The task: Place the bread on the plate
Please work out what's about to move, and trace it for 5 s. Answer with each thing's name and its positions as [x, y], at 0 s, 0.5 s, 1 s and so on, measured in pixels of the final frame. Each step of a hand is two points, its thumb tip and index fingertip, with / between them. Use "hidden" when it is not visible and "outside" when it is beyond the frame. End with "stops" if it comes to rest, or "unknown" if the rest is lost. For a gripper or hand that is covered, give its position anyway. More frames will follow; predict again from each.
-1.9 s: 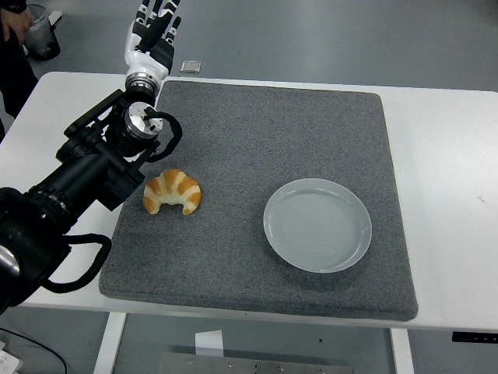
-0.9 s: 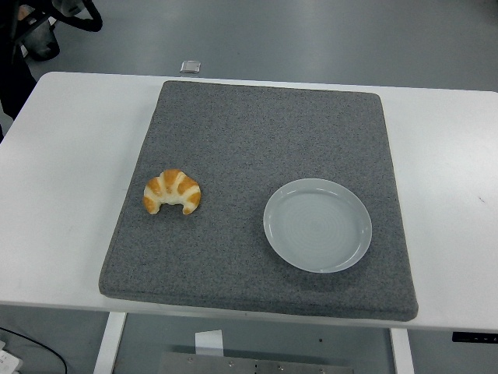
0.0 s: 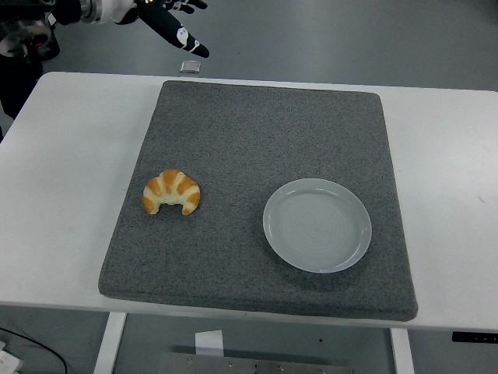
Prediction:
croissant bread: [172, 190] [172, 190] [172, 190] [172, 190] [172, 190] [172, 190] [172, 190] [170, 189] [167, 186] [165, 183] [168, 171]
black and white robot hand: [208, 55]/[206, 6] [174, 153]/[211, 97] [149, 189]/[195, 142] [150, 203]/[196, 159] [157, 206]/[202, 164] [162, 211]/[207, 168] [168, 215]/[213, 174] [173, 210]/[207, 182] [178, 199]/[196, 192] [180, 190]/[193, 191] [184, 178]/[197, 179]

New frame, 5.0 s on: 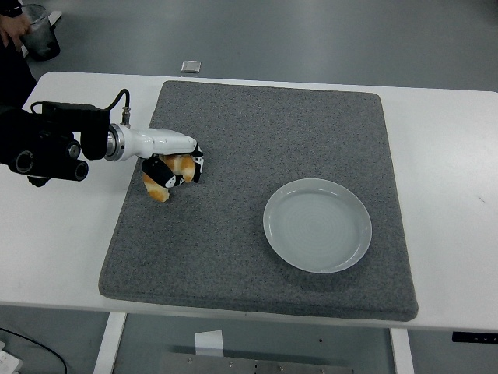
croissant bread: [167, 174] [182, 118] [205, 67] [264, 53] [325, 107] [346, 170] [329, 203] [311, 217] [303, 220] [302, 221] [307, 222]
black and white robot hand: [183, 181]/[196, 182] [200, 126]/[214, 127] [224, 77]/[239, 78] [282, 63]/[301, 64] [342, 117]/[361, 120] [362, 182]/[379, 187] [341, 215]/[357, 221] [323, 227]/[337, 234] [314, 230]/[327, 236] [313, 231]/[327, 237] [309, 239]/[341, 231]

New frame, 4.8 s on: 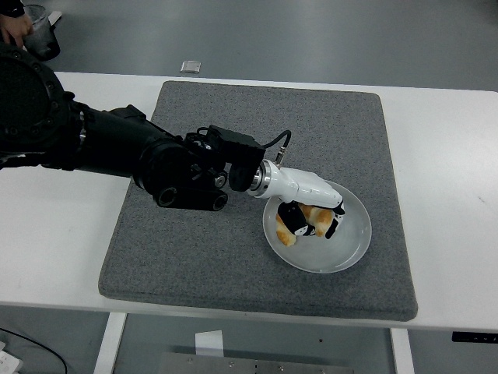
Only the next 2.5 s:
croissant bread: [303, 222] [312, 222] stops
black and white robot hand: [314, 231]/[328, 238] [300, 250]/[363, 221] [340, 197]/[405, 149] [324, 65]/[329, 0] [245, 1]/[231, 0] [158, 4]/[142, 0]

